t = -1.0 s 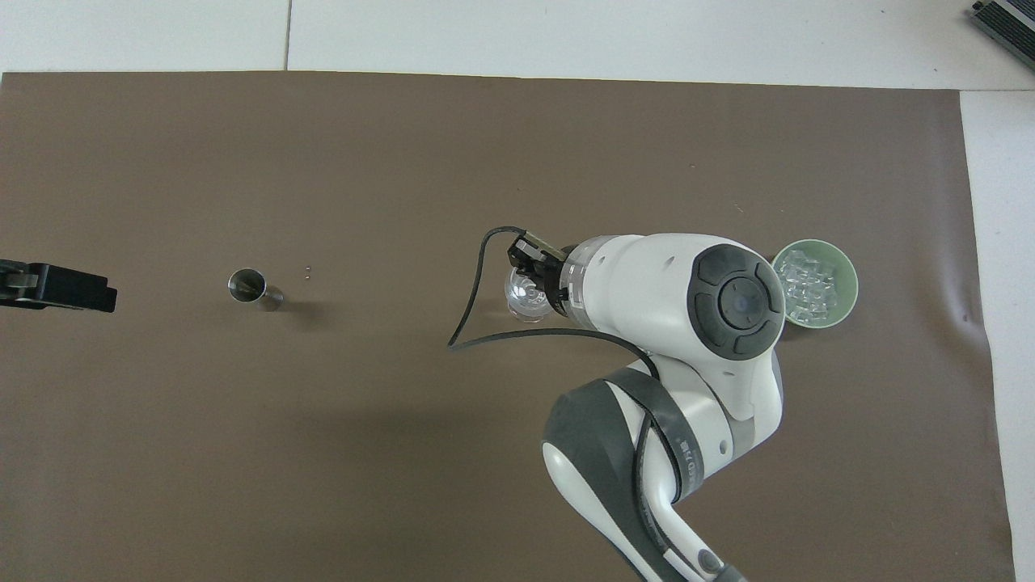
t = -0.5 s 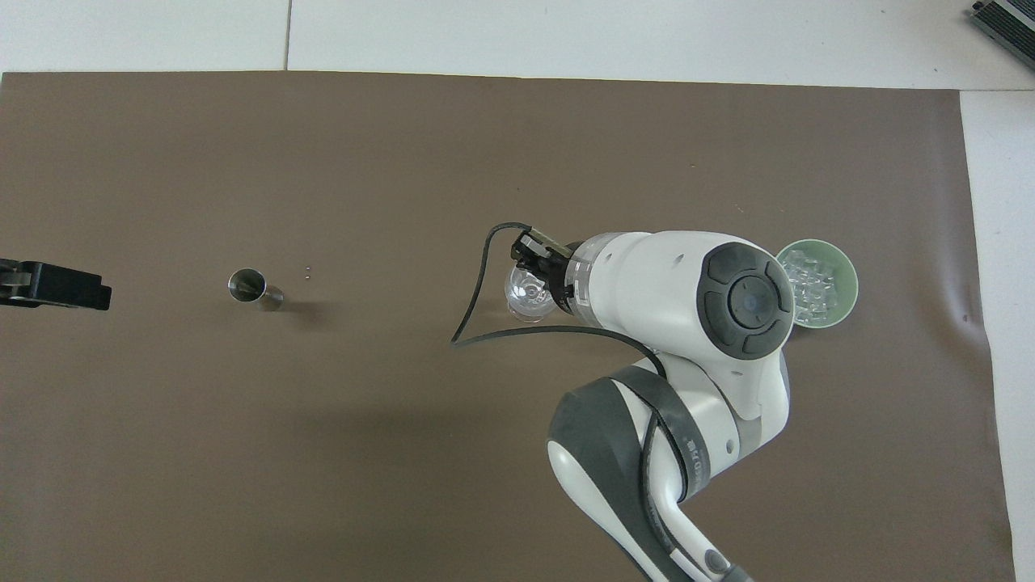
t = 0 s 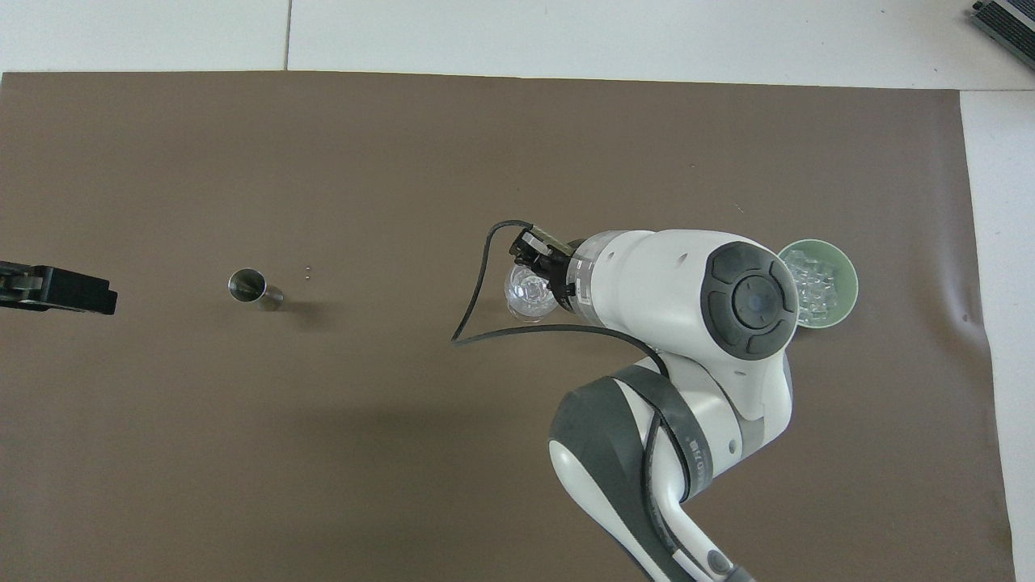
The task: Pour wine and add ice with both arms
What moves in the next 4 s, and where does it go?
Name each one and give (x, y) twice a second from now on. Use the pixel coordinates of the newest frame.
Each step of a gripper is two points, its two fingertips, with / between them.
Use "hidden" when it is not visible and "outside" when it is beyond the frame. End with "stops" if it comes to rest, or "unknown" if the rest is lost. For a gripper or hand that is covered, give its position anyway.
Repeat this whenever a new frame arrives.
robot's right gripper: (553, 281)/(524, 258) (656, 258)/(601, 222) (812, 259)/(739, 237) (910, 261)/(830, 244) (953, 265)/(868, 246) (970, 256)/(881, 240) (964, 256)/(875, 241) (965, 256)/(875, 241) (980, 251)/(889, 236)

